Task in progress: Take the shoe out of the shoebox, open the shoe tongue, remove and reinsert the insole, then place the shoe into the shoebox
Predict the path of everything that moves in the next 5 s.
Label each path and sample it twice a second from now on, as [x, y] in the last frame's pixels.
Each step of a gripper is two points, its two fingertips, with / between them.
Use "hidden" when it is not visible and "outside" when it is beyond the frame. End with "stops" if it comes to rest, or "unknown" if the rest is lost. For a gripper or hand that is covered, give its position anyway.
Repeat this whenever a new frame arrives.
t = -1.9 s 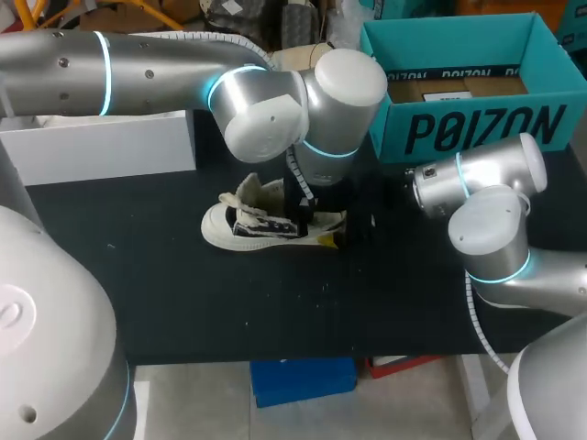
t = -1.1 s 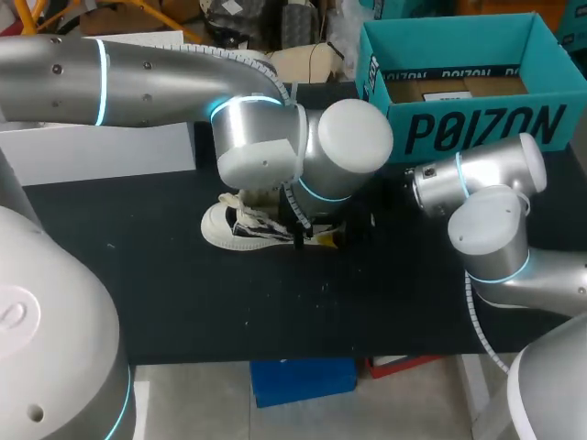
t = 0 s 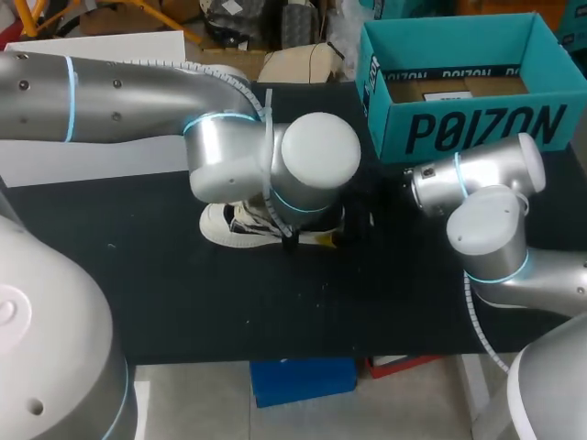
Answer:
blue and white insole: hidden hidden hidden [280, 219] [282, 218] [287, 219] [288, 220] [290, 218] [298, 217] [315, 210] [343, 192]
robot's left gripper: [283, 229]/[283, 230] [288, 231]/[287, 232] [294, 218]/[293, 219] [293, 217]/[293, 218] [289, 213]/[289, 214] [294, 215]/[292, 221] [298, 209]/[293, 229] [318, 202]/[314, 221] [327, 208]/[326, 212] [340, 210]/[339, 214] [380, 185]/[378, 189]

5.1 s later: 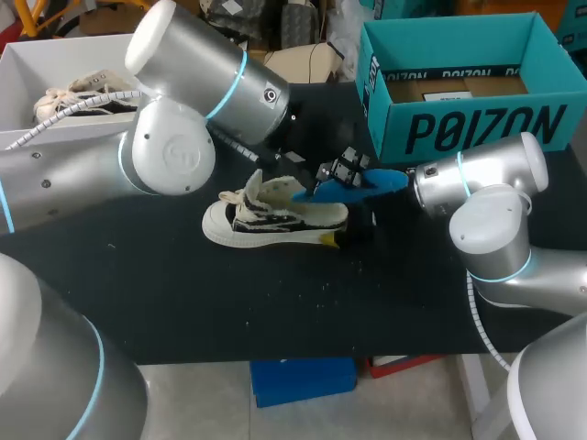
blue and white insole: [349, 188] [353, 188] [356, 180] [366, 169] [376, 159] [384, 171] [379, 162] [373, 162] stops
robot's left gripper: [378, 181]/[377, 186] [380, 178]/[378, 182] [373, 153]/[372, 157] [372, 127]/[372, 130] [372, 111]/[371, 114] [375, 113]/[374, 115] [379, 99]/[378, 100] [371, 104]/[370, 105] stops
robot's right gripper: [319, 239]/[321, 210] [319, 239]/[321, 210] [319, 239]/[321, 210] [319, 239]/[321, 210] [319, 239]/[321, 210] [319, 239]/[321, 210] [319, 239]/[321, 210] [319, 239]/[321, 210] [321, 221]/[315, 186] [324, 206]/[318, 170] [328, 212]/[323, 175]

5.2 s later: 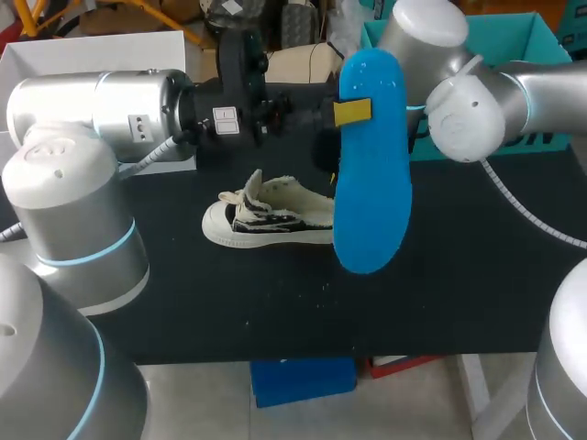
robot's right gripper: [338, 224]/[334, 189] [339, 226]/[339, 191] [325, 227]/[324, 193] [316, 232]/[313, 198] [320, 233]/[314, 201] [320, 230]/[310, 197] [324, 228]/[319, 195] [329, 231]/[328, 199] [333, 237]/[332, 205] [336, 240]/[336, 208] [350, 225]/[346, 193]

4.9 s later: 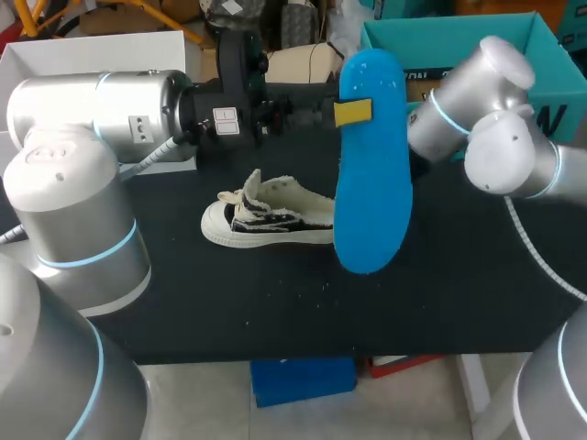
black and white canvas shoe: [274, 216] [274, 216] [274, 216] [274, 216] [277, 210] [289, 192] [301, 175] [312, 173] [309, 183] [304, 192] [304, 192]
robot's right gripper: [350, 231]/[347, 199] [327, 212]/[327, 184] [300, 207]/[299, 180] [284, 208]/[285, 182] [281, 200]/[281, 195] [281, 198]/[281, 197] [309, 162]/[309, 162] [327, 168]/[328, 167] [318, 177]/[319, 177] [308, 191]/[318, 192] [288, 164]/[330, 173]

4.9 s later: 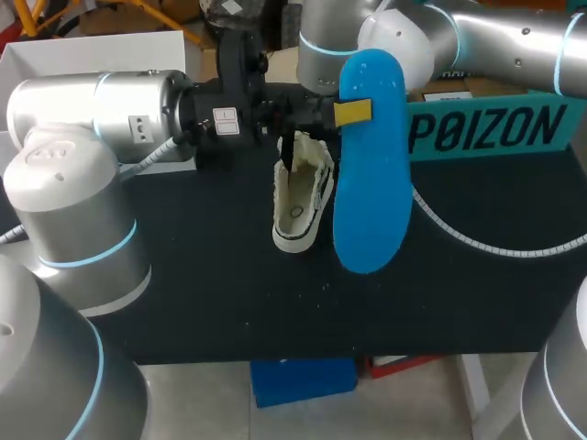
blue and white insole: [372, 164] [372, 164] [372, 164] [372, 164] [372, 164] [372, 164] [371, 164] [357, 183] [352, 195] [339, 227] [340, 210]
robot's left gripper: [370, 105]/[370, 106] [370, 105]/[370, 106] [370, 105]/[370, 106] [370, 105]/[370, 106] [370, 105]/[370, 106] [370, 105]/[370, 106] [371, 109]/[371, 111] [369, 153]/[370, 157] [370, 172]/[371, 177] [353, 208]/[354, 212] [341, 207]/[341, 212]
robot's right gripper: [293, 170]/[330, 176] [293, 158]/[334, 168] [317, 140]/[351, 162] [336, 126]/[352, 160] [351, 119]/[349, 155] [354, 120]/[352, 156] stops

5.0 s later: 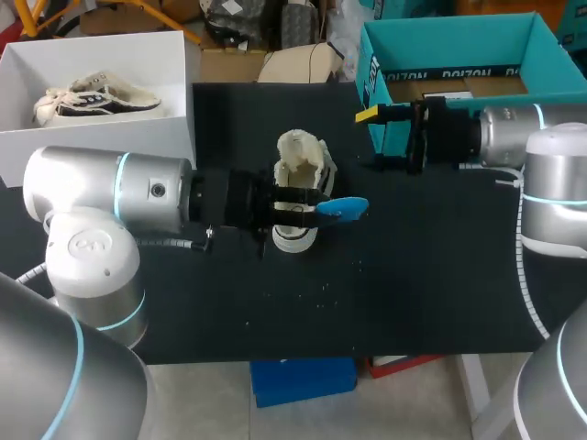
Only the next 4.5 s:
blue and white insole: [340, 210] [338, 214] [328, 197] [328, 184] [316, 177] [306, 167] [315, 160] stops
robot's left gripper: [341, 207]/[341, 212] [339, 209]/[339, 214] [321, 215]/[321, 219] [325, 205]/[324, 208] [309, 209]/[308, 212] [303, 198]/[303, 200] [311, 193]/[311, 195] [310, 192]/[310, 194] [310, 192]/[310, 194] [302, 191]/[298, 200]
robot's right gripper: [355, 121]/[355, 158] [355, 121]/[355, 158] [355, 121]/[355, 158] [355, 121]/[355, 158] [355, 121]/[354, 158] [355, 121]/[354, 158] [354, 121]/[354, 158] [329, 136]/[331, 163] [314, 147]/[315, 160] [315, 152]/[316, 154]

